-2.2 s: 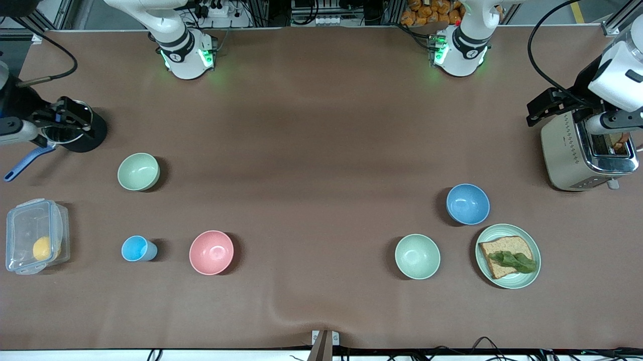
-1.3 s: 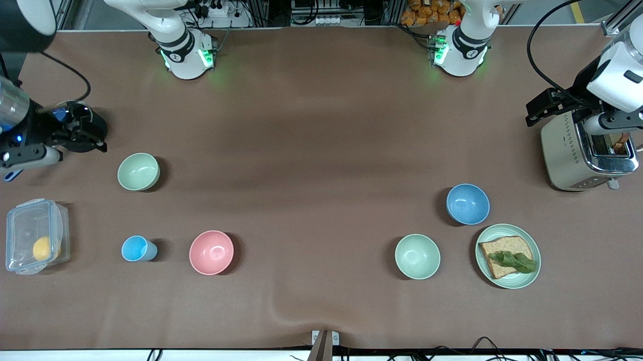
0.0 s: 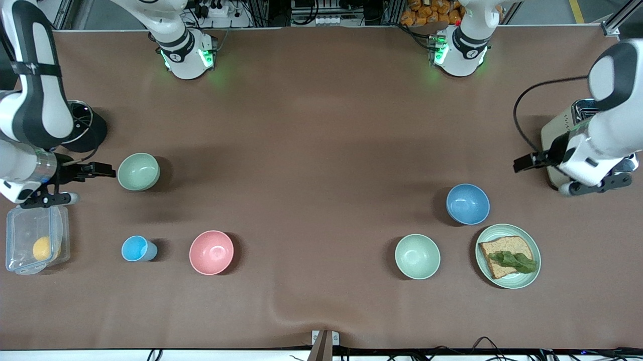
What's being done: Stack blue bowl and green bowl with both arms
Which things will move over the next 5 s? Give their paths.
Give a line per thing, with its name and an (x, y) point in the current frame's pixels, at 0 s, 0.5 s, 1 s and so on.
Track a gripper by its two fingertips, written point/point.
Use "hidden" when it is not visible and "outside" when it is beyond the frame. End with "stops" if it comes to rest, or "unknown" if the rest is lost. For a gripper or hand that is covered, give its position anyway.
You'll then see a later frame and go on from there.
light green bowl: (139, 171) (139, 171) (139, 171) (140, 171) (142, 171) (143, 171) (165, 171) (207, 169) (265, 168) (301, 169) (311, 166)
blue bowl: (467, 204) (467, 204) (467, 204) (467, 204) (467, 204) (467, 204) (465, 207) (467, 214) (468, 223) (452, 216) (441, 206)
robot's left gripper: (516, 170)/(549, 163) (493, 186)/(521, 181) (483, 198)/(510, 193) (476, 201)/(502, 197) (472, 203)/(498, 199) (472, 208)/(494, 204) (475, 208)/(479, 208) (478, 212)/(481, 211) (487, 223)/(489, 222) (466, 211)/(468, 210) (457, 204)/(458, 203)
robot's right gripper: (85, 179)/(114, 175) (99, 180)/(124, 175) (109, 182)/(130, 176) (120, 179)/(127, 177) (125, 178)/(126, 178) (124, 177)/(125, 177) (145, 174)/(146, 174) (189, 167)/(190, 167) (248, 163)/(249, 164) (288, 163)/(289, 163) (302, 156)/(303, 156)

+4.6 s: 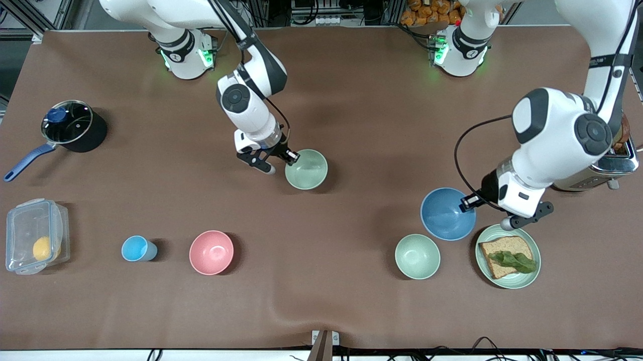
light green bowl: (306, 169) (312, 166) (318, 162) stops
blue bowl: (448, 214) (439, 204) (429, 194) (402, 179) (362, 169) (338, 165) (327, 163) (320, 160) stops
robot's left gripper: (462, 209)/(464, 208) (457, 203)/(458, 202) (444, 186)/(446, 185) (420, 169)/(422, 168) (374, 162)/(376, 161) (349, 155)/(351, 155) (342, 158)/(343, 157) (332, 151)/(333, 150) (332, 153)/(333, 152) (326, 161)/(335, 156) (327, 163)/(348, 148)
robot's right gripper: (291, 163)/(292, 163) (303, 155)/(304, 156) (294, 154)/(306, 161) (278, 155)/(295, 173) (279, 160)/(288, 183) (289, 160)/(297, 183) (293, 160)/(301, 182) (294, 160)/(302, 182) (295, 160)/(303, 182) (292, 161)/(301, 182) (283, 159)/(294, 180)

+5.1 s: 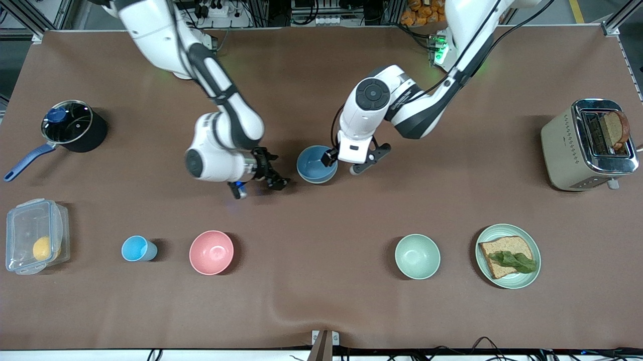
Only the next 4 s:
robot's left gripper: (330, 164)/(352, 148) (380, 187)/(405, 171) (437, 191)/(469, 181) (470, 164)/(506, 155) (497, 142)/(534, 131) (502, 117)/(538, 106) (523, 112)/(563, 106) (539, 109)/(582, 110) (541, 111)/(584, 112)
robot's right gripper: (277, 158)/(288, 180) (221, 154)/(237, 175) (179, 155)/(198, 173) (119, 160)/(144, 170) (84, 164)/(119, 168) (40, 147)/(80, 150) (43, 142)/(89, 145) (23, 144)/(64, 144) (30, 139)/(70, 139)

